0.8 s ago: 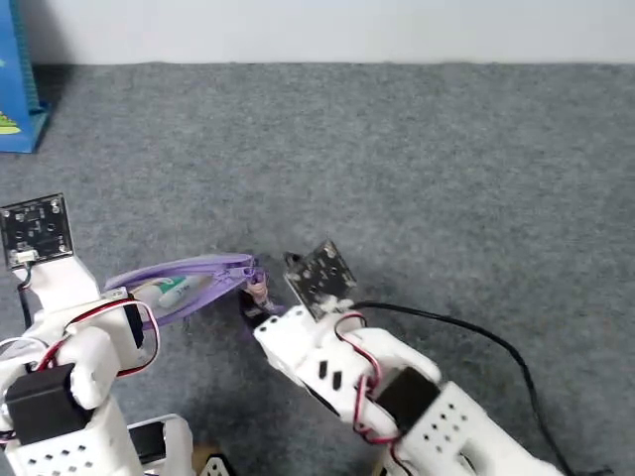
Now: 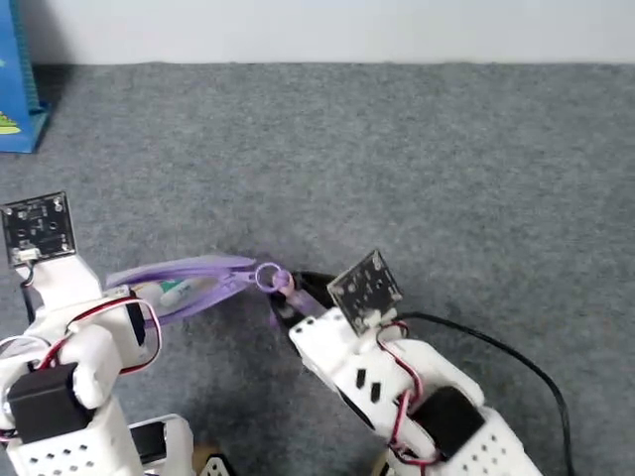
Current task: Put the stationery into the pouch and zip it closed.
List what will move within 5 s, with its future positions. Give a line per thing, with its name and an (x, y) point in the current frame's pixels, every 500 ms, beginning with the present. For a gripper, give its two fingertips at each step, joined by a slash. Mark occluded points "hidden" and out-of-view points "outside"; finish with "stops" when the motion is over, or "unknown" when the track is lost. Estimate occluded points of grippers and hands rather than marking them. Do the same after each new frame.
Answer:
purple mesh zipper pouch: (177, 289) (226, 260) (296, 256) (309, 270) (325, 273) (338, 274) (338, 274) (335, 267) (322, 263) (310, 272) (301, 275)
left gripper: (102, 291)/(114, 294) (162, 221)/(187, 232) (270, 204)/(317, 227) (272, 242)/(322, 272) (261, 277)/(309, 321) (255, 299)/(300, 355) (274, 284)/(315, 335) (297, 283)/(323, 321) (295, 289)/(303, 305) (280, 298)/(291, 313) (268, 303)/(279, 318)
right gripper: (270, 291)/(291, 272) (288, 339)/(305, 325) (306, 357)/(323, 339) (324, 349)/(344, 330) (328, 337)/(351, 319) (332, 327)/(357, 310) (333, 328)/(359, 312) (335, 328)/(359, 313) (361, 302)/(382, 291) (427, 257)/(445, 250) (498, 220)/(510, 220)

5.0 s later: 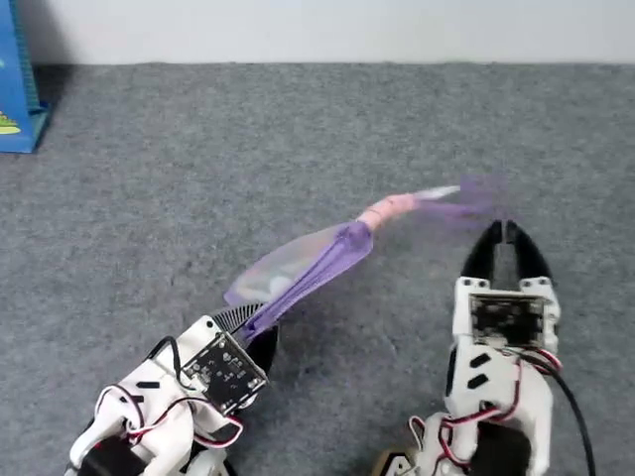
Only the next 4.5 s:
purple mesh zipper pouch: (301, 275) (300, 279) (300, 307) (309, 370) stops
left gripper: (268, 303)/(279, 318) (235, 284)/(282, 309) (161, 257)/(249, 283) (134, 294)/(188, 302) (160, 306)/(167, 308) (192, 282)/(197, 284) (182, 297)/(189, 298) (181, 306)/(188, 308) (182, 314)/(189, 316) (183, 320)/(189, 322)
right gripper: (498, 220)/(510, 220) (484, 247)/(561, 251) (484, 255)/(573, 262) (483, 281)/(561, 287) (475, 297)/(484, 298) (459, 289)/(467, 291) (435, 294)/(443, 296) (427, 310)/(436, 312) (424, 329)/(433, 330) (422, 344)/(431, 345)

